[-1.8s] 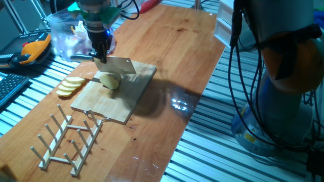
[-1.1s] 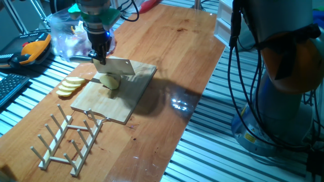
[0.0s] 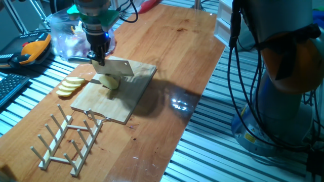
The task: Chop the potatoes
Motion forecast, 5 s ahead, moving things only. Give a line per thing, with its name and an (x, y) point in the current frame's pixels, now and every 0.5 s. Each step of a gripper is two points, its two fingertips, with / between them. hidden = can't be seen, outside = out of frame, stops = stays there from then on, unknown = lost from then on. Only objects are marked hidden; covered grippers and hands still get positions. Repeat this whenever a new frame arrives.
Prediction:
steel cleaver: (107, 67) (106, 68) (106, 70) (106, 71) (107, 73) (108, 74) (109, 76) (109, 79) stops
round potato slice: (108, 82) (108, 82) (108, 83) (108, 83) (108, 83) (108, 83) (108, 83) (109, 84) (108, 84) (106, 85) (104, 89)
gripper: (101, 64)/(101, 64) (100, 66)/(101, 65) (100, 68)/(100, 67) (100, 69)/(101, 68) (101, 70)/(102, 70) (102, 72)/(102, 71) (103, 73)/(103, 73) (105, 77)/(105, 76) (106, 78)/(106, 78) (106, 79)/(106, 79) (106, 81)/(106, 81)

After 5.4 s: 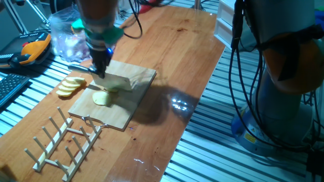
steel cleaver: (106, 80) (102, 79) (102, 79) (103, 79) (103, 80) (92, 79) (80, 84) (75, 91) (70, 98) (74, 105) (75, 107)
gripper: (101, 77)/(101, 77) (96, 74)/(97, 74) (97, 76)/(98, 76) (97, 76)/(98, 76) (97, 76)/(98, 76) (87, 74)/(87, 74) (74, 78)/(75, 78) (64, 89)/(65, 88) (63, 92)/(63, 92) (65, 98)/(66, 98) (66, 101)/(67, 100)

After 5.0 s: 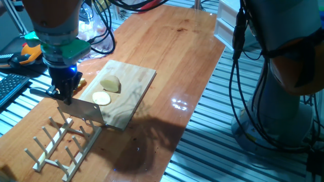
steel cleaver: (75, 107) (76, 107) (75, 107) (73, 108) (69, 112) (67, 117) (69, 121) (72, 122) stops
gripper: (66, 101)/(67, 100) (66, 101)/(67, 101) (67, 101)/(67, 101) (67, 101)/(67, 100) (60, 105)/(60, 104) (57, 110)/(57, 110) (59, 117)/(59, 117) (63, 118)/(64, 117) (59, 120)/(65, 114) (65, 105)/(68, 101) (69, 81)/(69, 81)

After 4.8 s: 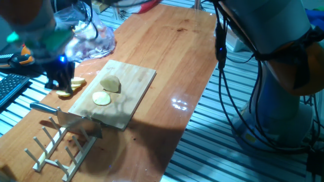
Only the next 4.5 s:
gripper: (68, 90)/(68, 89) (74, 71)/(74, 71) stops

